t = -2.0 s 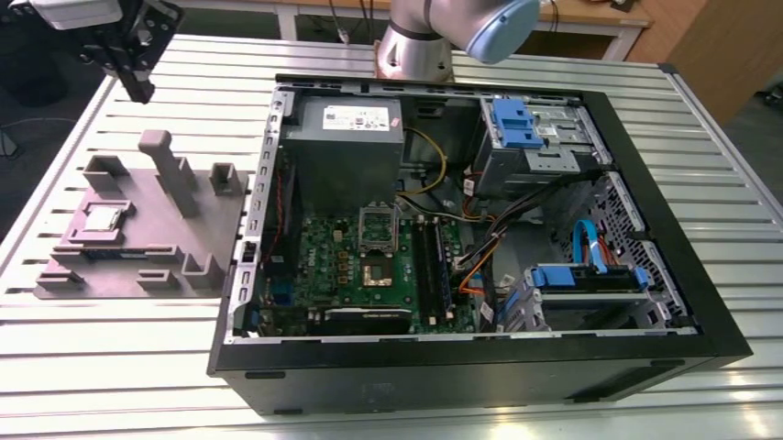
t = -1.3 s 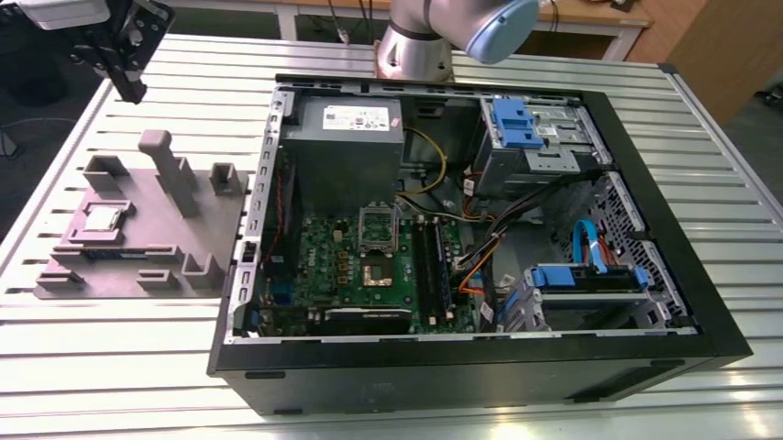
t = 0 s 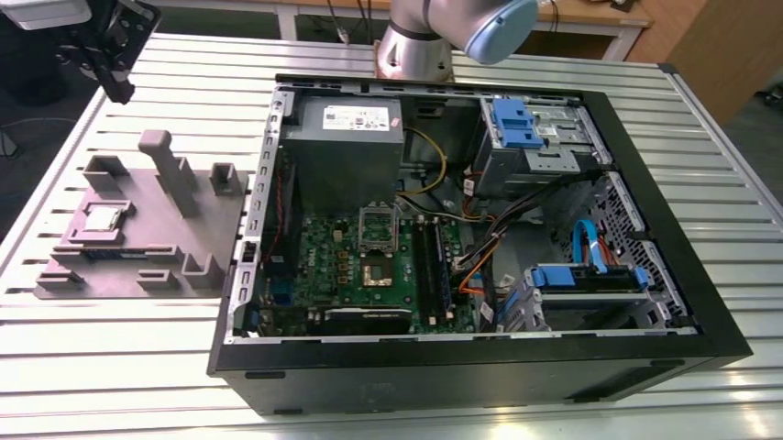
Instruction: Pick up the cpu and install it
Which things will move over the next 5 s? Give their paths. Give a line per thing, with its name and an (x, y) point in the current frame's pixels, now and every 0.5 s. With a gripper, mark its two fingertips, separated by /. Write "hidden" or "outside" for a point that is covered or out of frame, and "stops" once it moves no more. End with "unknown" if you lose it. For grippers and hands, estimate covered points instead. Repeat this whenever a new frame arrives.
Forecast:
gripper: (129, 109)/(129, 109) (124, 109)/(123, 109) (119, 109)/(119, 109) (114, 109)/(113, 109) (110, 110)/(110, 110) (110, 110)/(110, 110) (106, 110)/(105, 110) (101, 110)/(100, 110) (95, 110)/(95, 110) stops

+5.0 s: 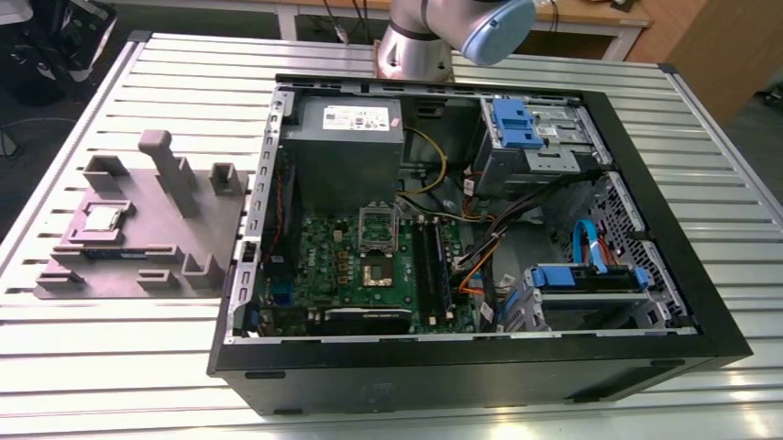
gripper: (92, 110)/(92, 110) (89, 110)/(89, 110) (84, 110)/(83, 110) (83, 110)/(83, 110) (77, 110)/(77, 110) (68, 110)/(67, 110) (63, 110)/(62, 110) stops

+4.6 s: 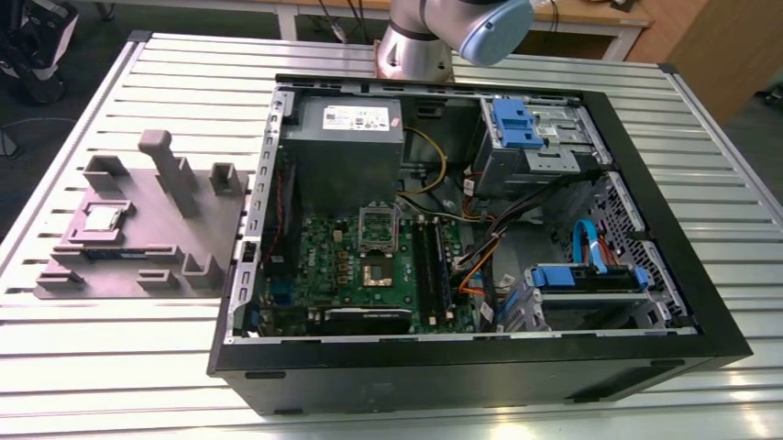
gripper: (60, 110)/(60, 110) (60, 110)/(60, 110) (60, 110)/(60, 110) (59, 110)/(59, 110) (44, 110)/(44, 110) (34, 111)/(34, 111) (24, 111)/(24, 111) (19, 111)/(19, 111) stops

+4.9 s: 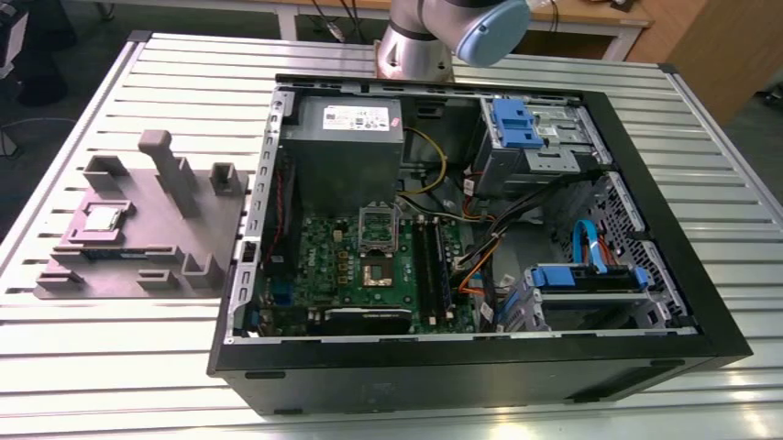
gripper: (23, 111)/(15, 111) (27, 112)/(11, 111) (29, 112)/(9, 110) (32, 112)/(5, 110) (37, 111)/outside (41, 111)/outside (45, 109)/outside (46, 109)/outside (48, 108)/outside (50, 107)/outside (51, 106)/outside

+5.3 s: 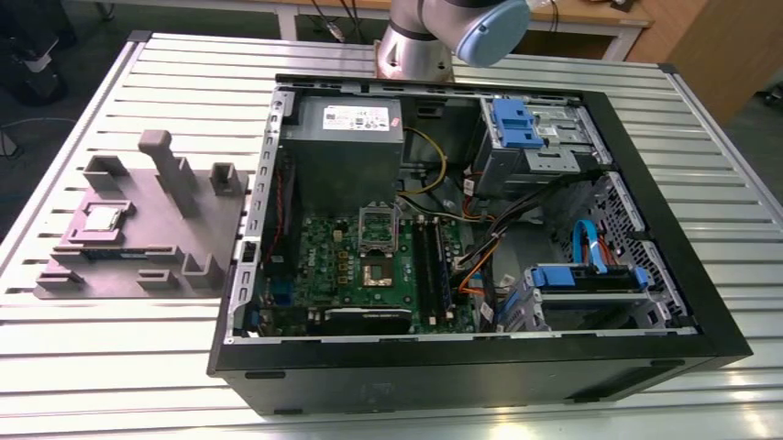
gripper: (52, 105)/outside (54, 104)/outside (56, 104)/outside (58, 108)/outside (59, 115)/outside (62, 118)/outside (63, 119)/outside (63, 119)/outside (64, 119)/outside (69, 124)/outside (69, 134)/(3, 133)

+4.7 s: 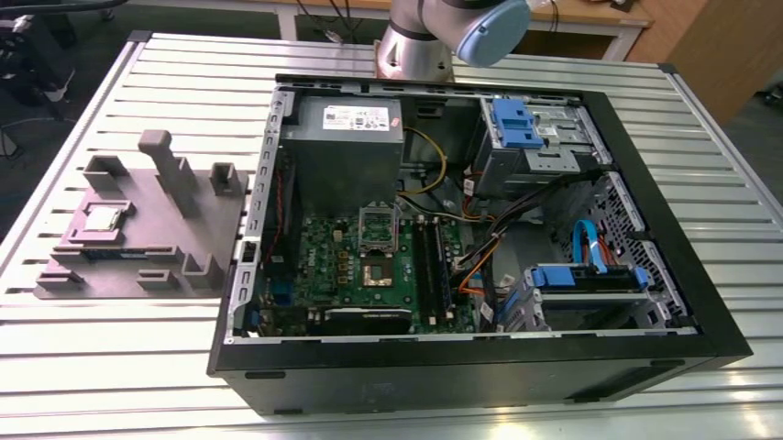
gripper: (70, 127)/outside (71, 138)/(6, 137) (75, 144)/(10, 143) (74, 150)/(21, 149) (74, 151)/(23, 150) (74, 154)/(23, 154) (74, 159)/(23, 160) (76, 162)/(25, 163) (78, 165)/(26, 165) (81, 167)/(23, 168) (81, 171)/(23, 171)

